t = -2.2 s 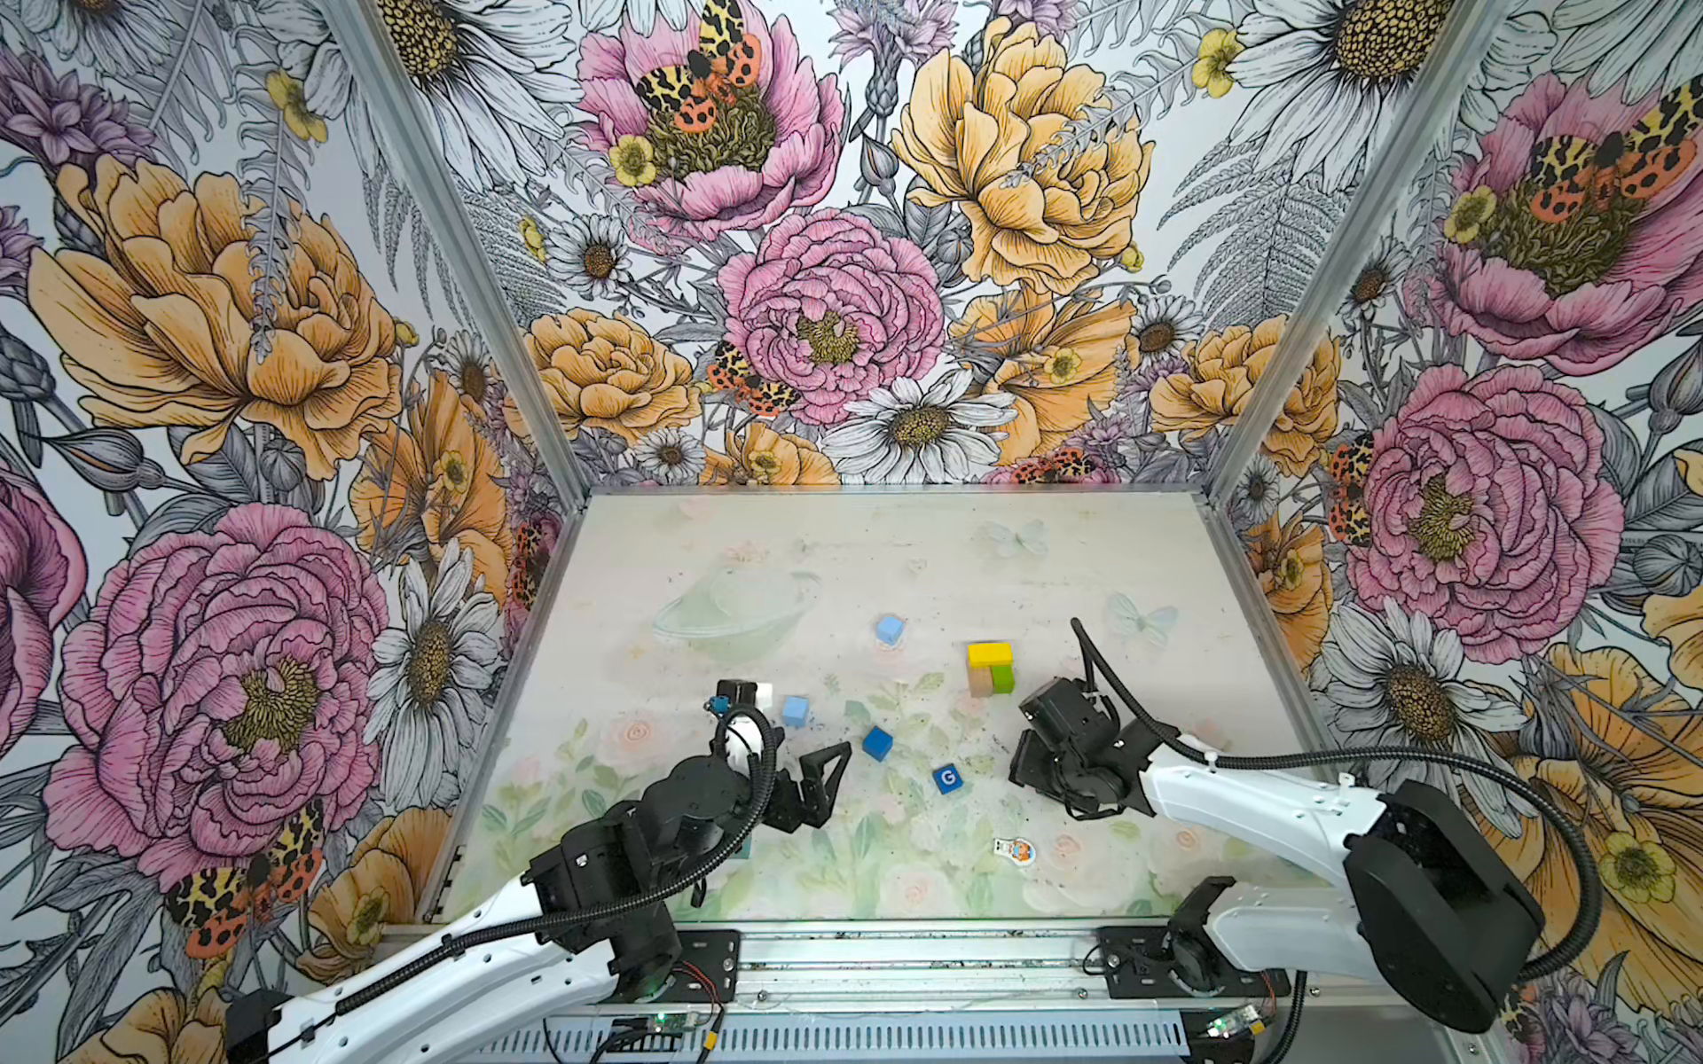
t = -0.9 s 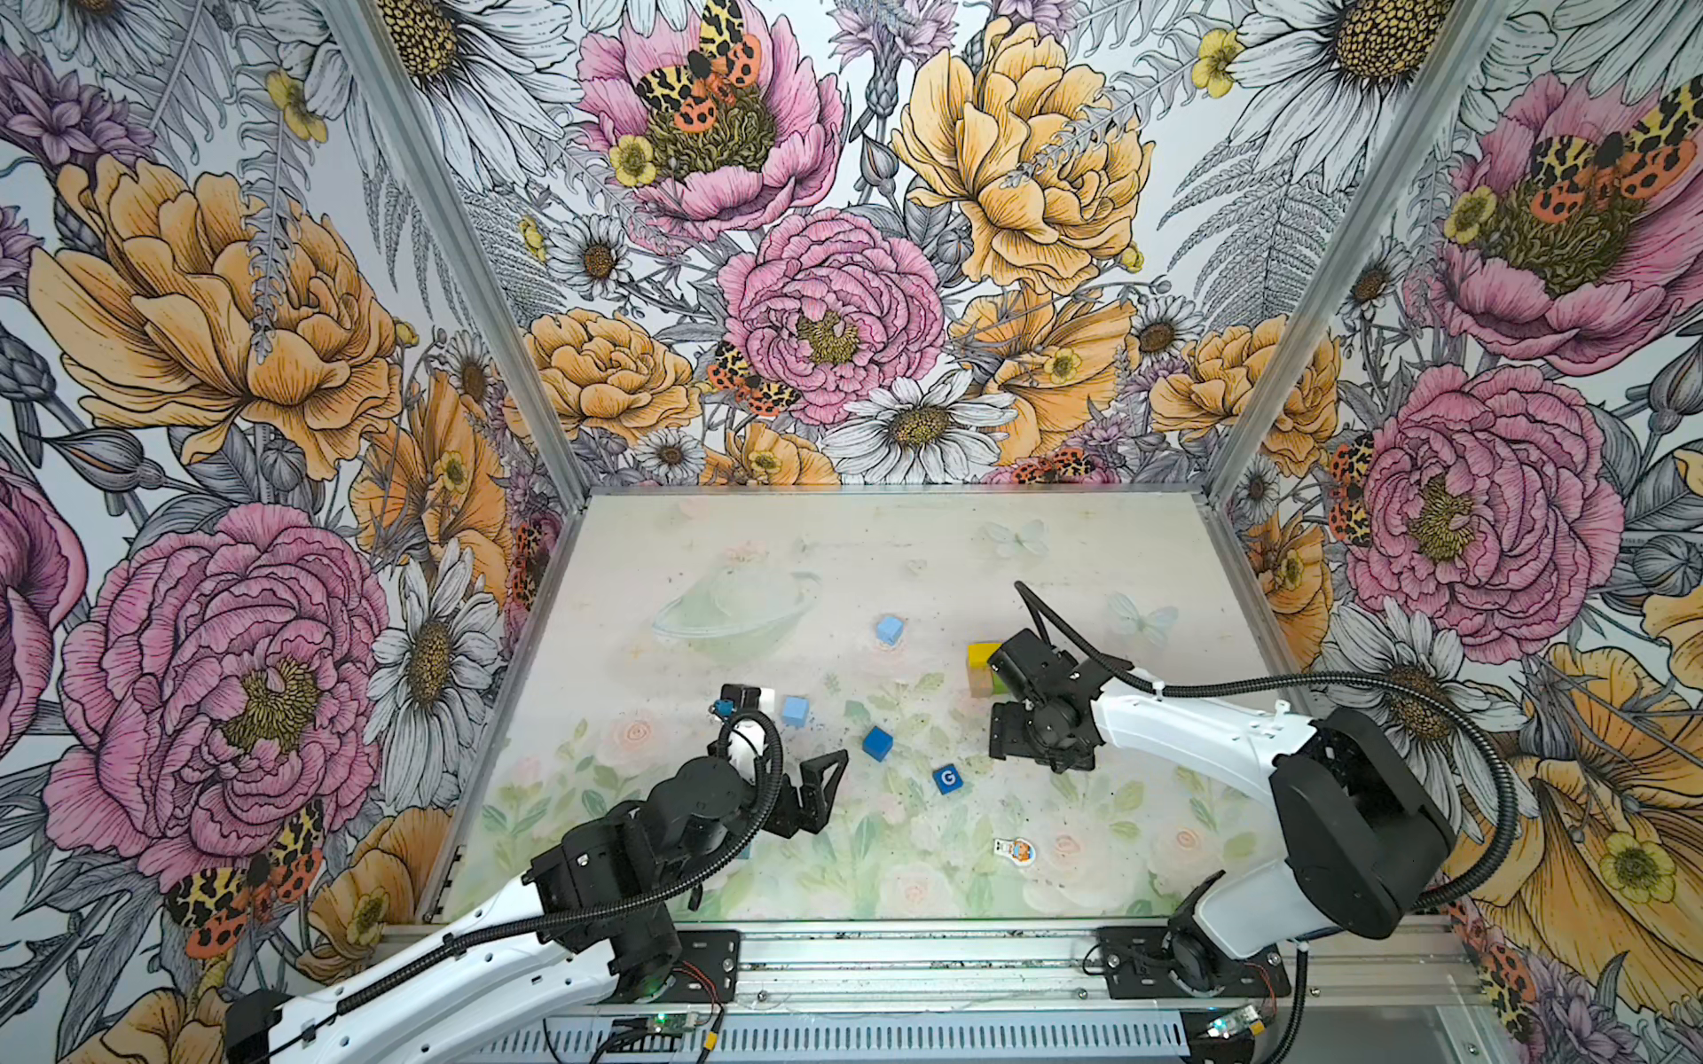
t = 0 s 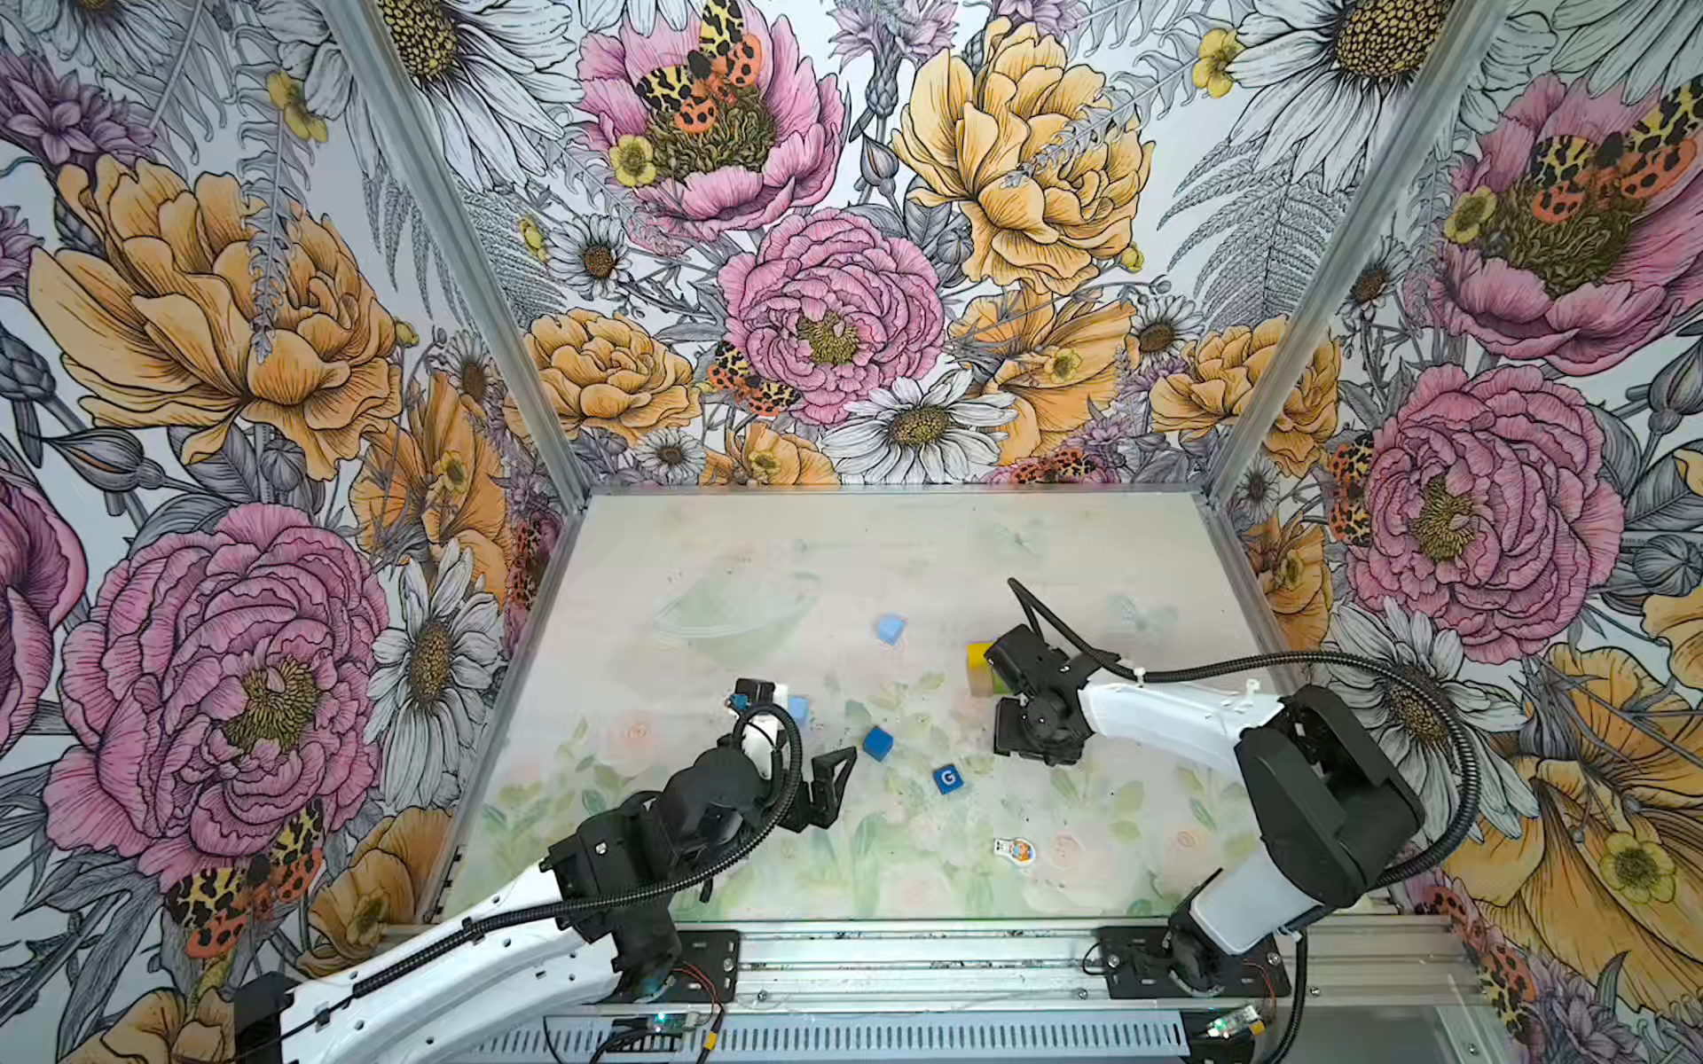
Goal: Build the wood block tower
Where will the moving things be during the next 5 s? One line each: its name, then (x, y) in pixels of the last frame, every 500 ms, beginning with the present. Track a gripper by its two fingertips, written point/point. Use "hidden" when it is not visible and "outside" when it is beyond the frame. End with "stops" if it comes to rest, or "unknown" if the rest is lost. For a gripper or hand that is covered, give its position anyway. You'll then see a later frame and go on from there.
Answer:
robot's left gripper: (788, 735)/(854, 754) (785, 733)/(851, 751) (782, 725)/(849, 742) (785, 722)/(851, 737) (789, 718)/(856, 734) (789, 716)/(855, 731) (788, 716)/(854, 731) (789, 715)/(855, 730) (786, 718)/(848, 732) (785, 767)/(836, 787) (775, 781)/(828, 799)
robot's right gripper: (1003, 744)/(1043, 749) (986, 709)/(1026, 713) (977, 684)/(1017, 686) (980, 678)/(1018, 678) (979, 676)/(1017, 675) (977, 677)/(1015, 676) (974, 675)/(1012, 674) (969, 675)/(1017, 673) (973, 658)/(1024, 657) (941, 692)/(993, 686) (904, 699)/(953, 690)

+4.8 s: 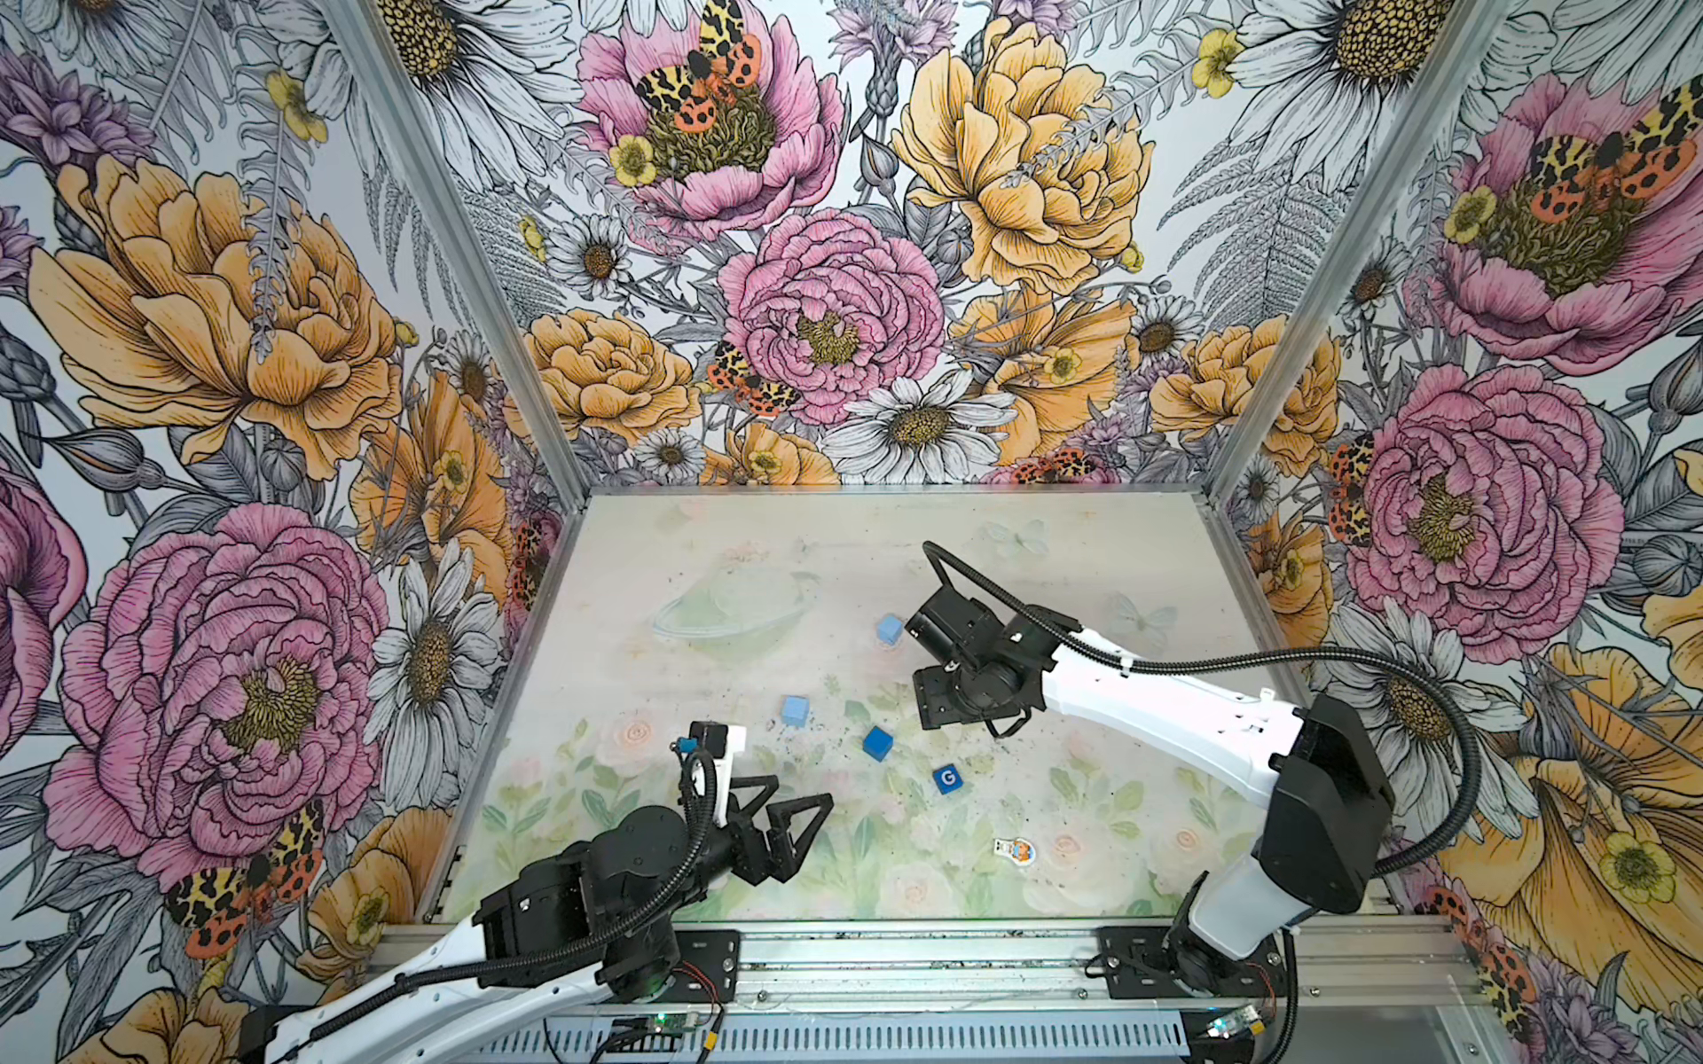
robot's left gripper: (779, 781)/(831, 801) (767, 786)/(822, 801) (760, 784)/(818, 795) (757, 782)/(816, 791) (756, 782)/(815, 789) (753, 782)/(811, 789) (753, 782)/(811, 789) (753, 781)/(811, 789) (749, 771)/(809, 780) (781, 739)/(850, 755) (806, 718)/(876, 739)
robot's right gripper: (926, 706)/(976, 699) (884, 709)/(927, 699) (862, 734)/(900, 721) (859, 742)/(891, 729) (860, 754)/(890, 741) (864, 751)/(886, 743) (869, 747)/(889, 740) (875, 744)/(895, 737) (917, 682)/(937, 677) (969, 657)/(989, 655) (987, 656)/(1007, 655)

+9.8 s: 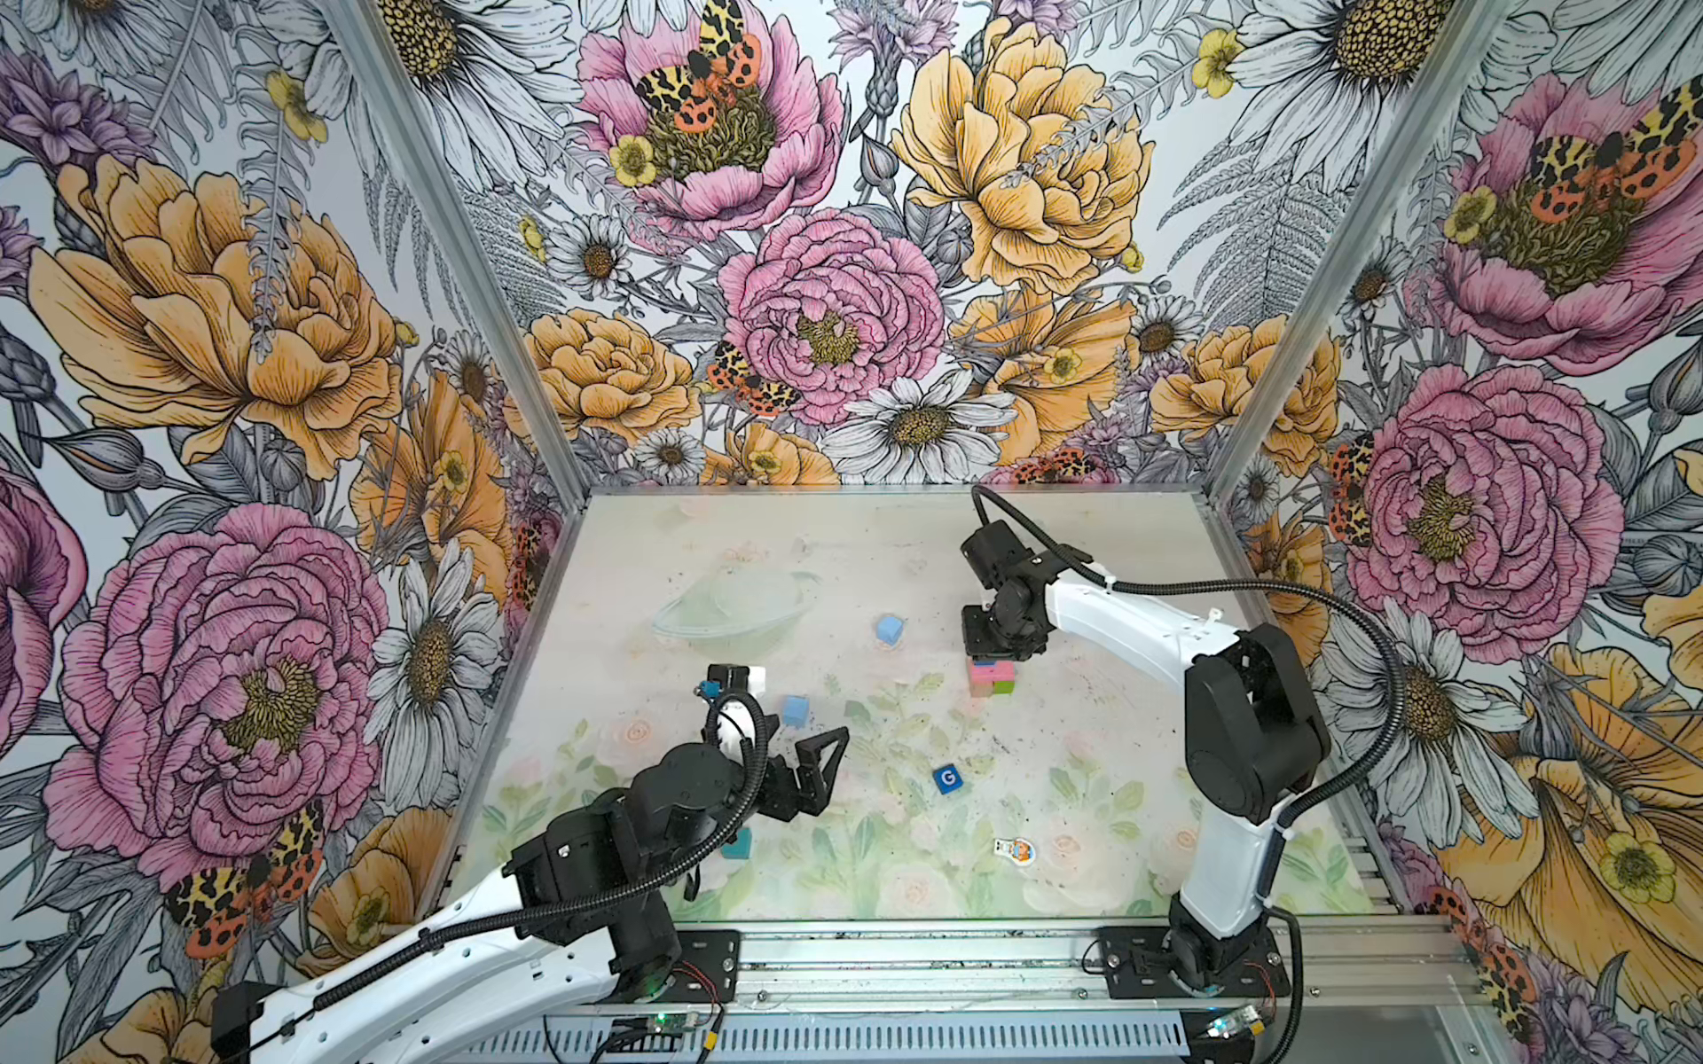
robot's left gripper: (781, 720)/(847, 735) (777, 721)/(843, 737) (775, 722)/(841, 738) (775, 724)/(840, 739) (763, 726)/(828, 742) (751, 733)/(816, 749) stops
robot's right gripper: (974, 652)/(994, 652) (970, 650)/(991, 650) (970, 654)/(993, 654) (965, 650)/(996, 650) (926, 608)/(959, 606) (875, 618)/(910, 612) (864, 616)/(901, 608) (864, 642)/(899, 633) (869, 654)/(904, 644) (870, 634)/(902, 627) (871, 626)/(897, 621)

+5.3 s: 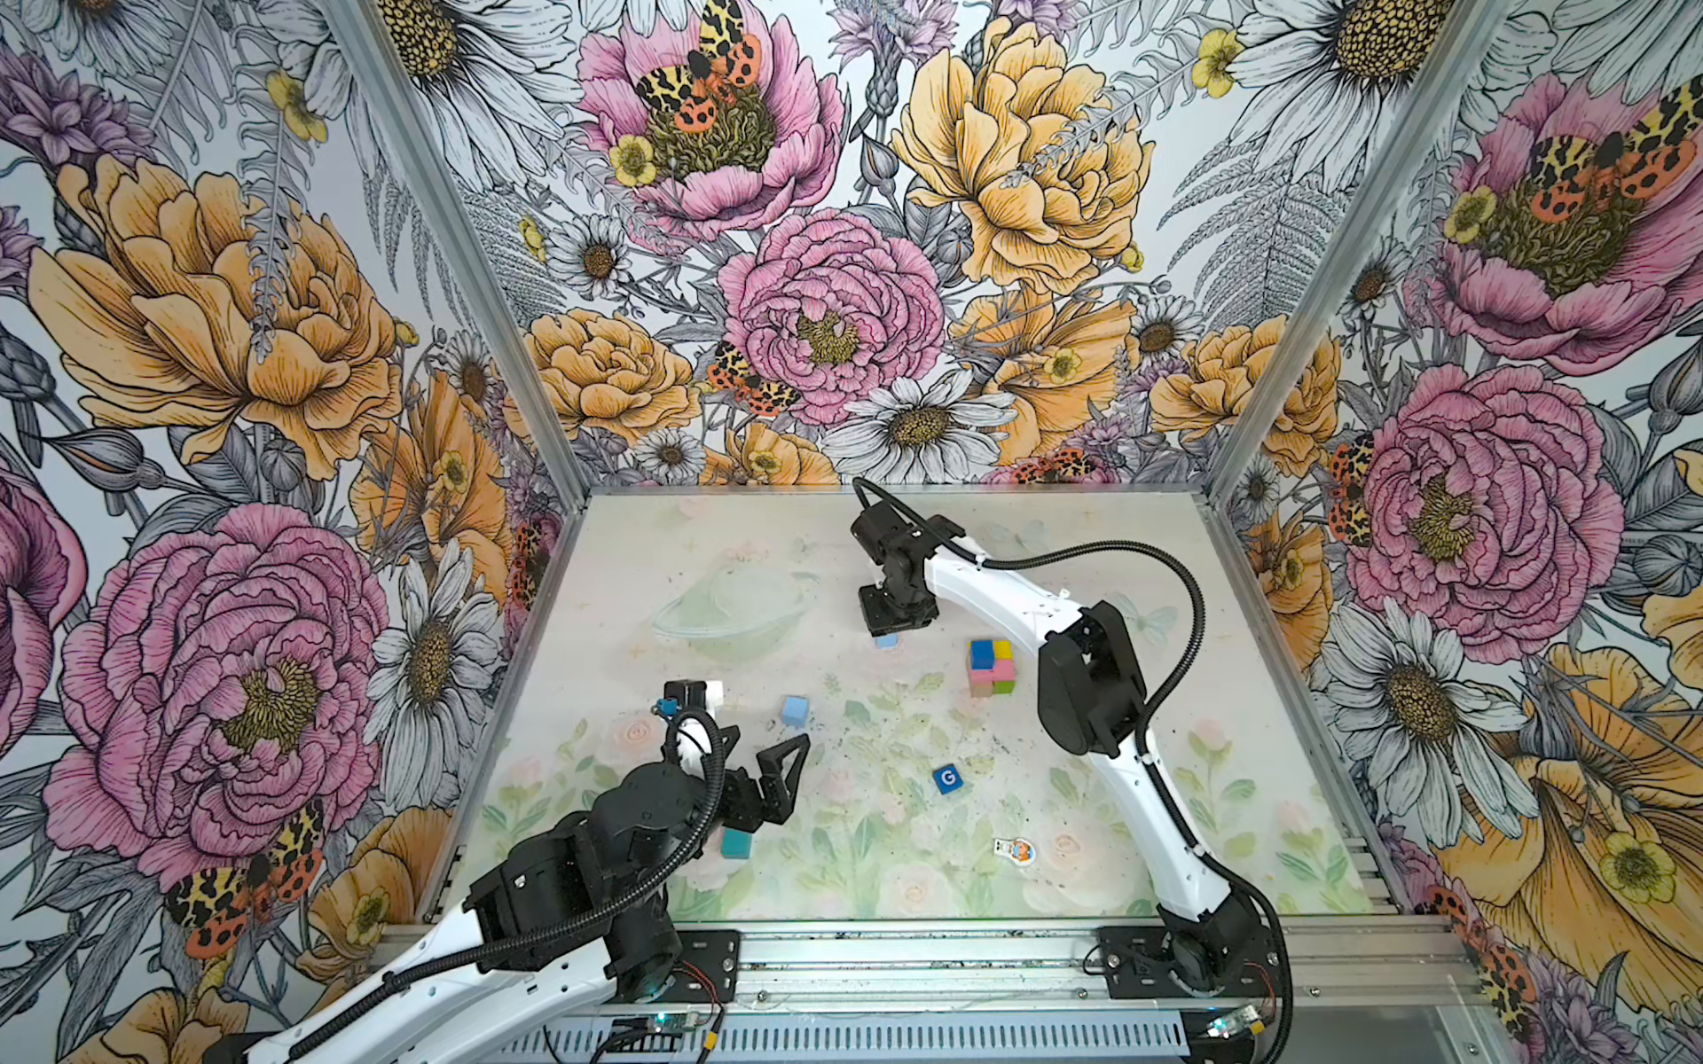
robot's left gripper: (741, 731)/(808, 741) (741, 730)/(808, 741) (741, 731)/(808, 741) (739, 730)/(806, 741) (739, 730)/(805, 741) (737, 731)/(804, 741) (737, 731)/(804, 742) (737, 731)/(804, 742) (738, 731)/(804, 742) (742, 732)/(808, 743) (782, 724)/(846, 738)
robot's right gripper: (873, 630)/(899, 625) (875, 628)/(895, 624) (875, 624)/(892, 621) (872, 625)/(896, 621) (871, 626)/(896, 621) (868, 628)/(896, 623) (870, 629)/(895, 625) (872, 633)/(896, 629) (874, 633)/(892, 630) (891, 609)/(910, 606) (973, 637)/(994, 635)

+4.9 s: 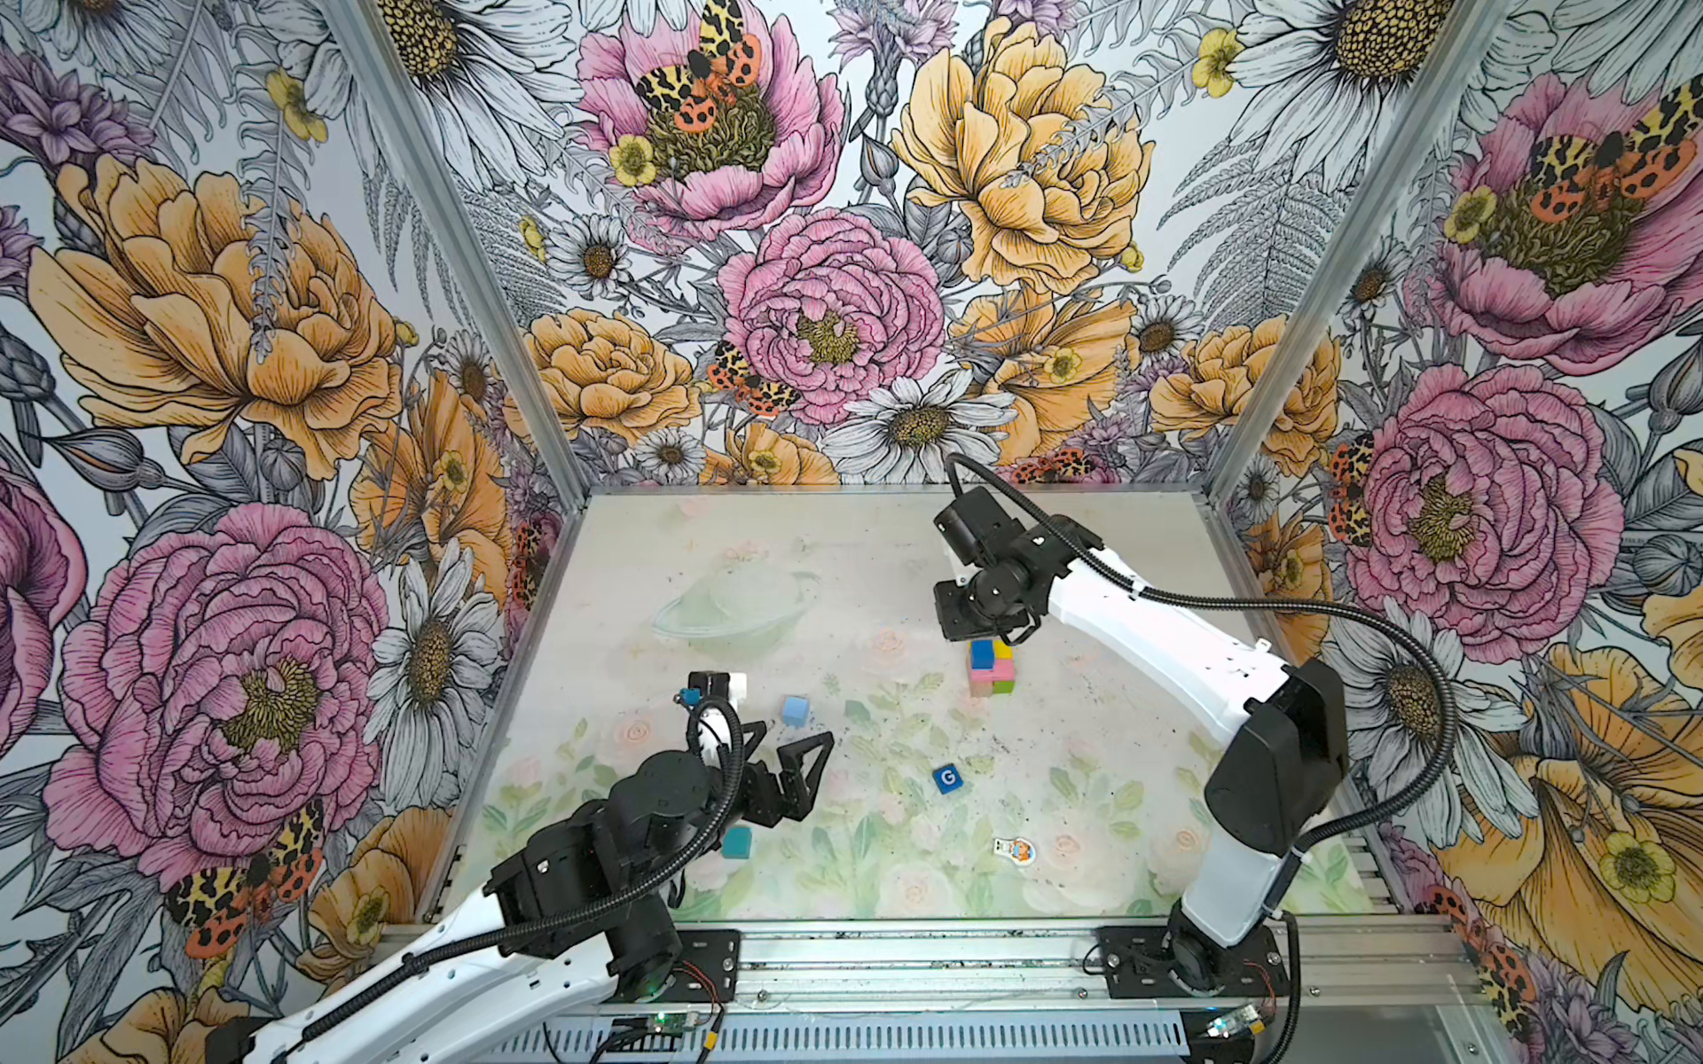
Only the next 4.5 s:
robot's left gripper: (768, 727)/(832, 740) (842, 710)/(908, 729) (894, 676)/(962, 701) (897, 666)/(964, 690) (888, 657)/(955, 679) stops
robot's right gripper: (948, 625)/(969, 622) (1038, 660)/(1060, 661) (1036, 655)/(1057, 657) (1022, 654)/(1041, 655) (1010, 655)/(1029, 657) stops

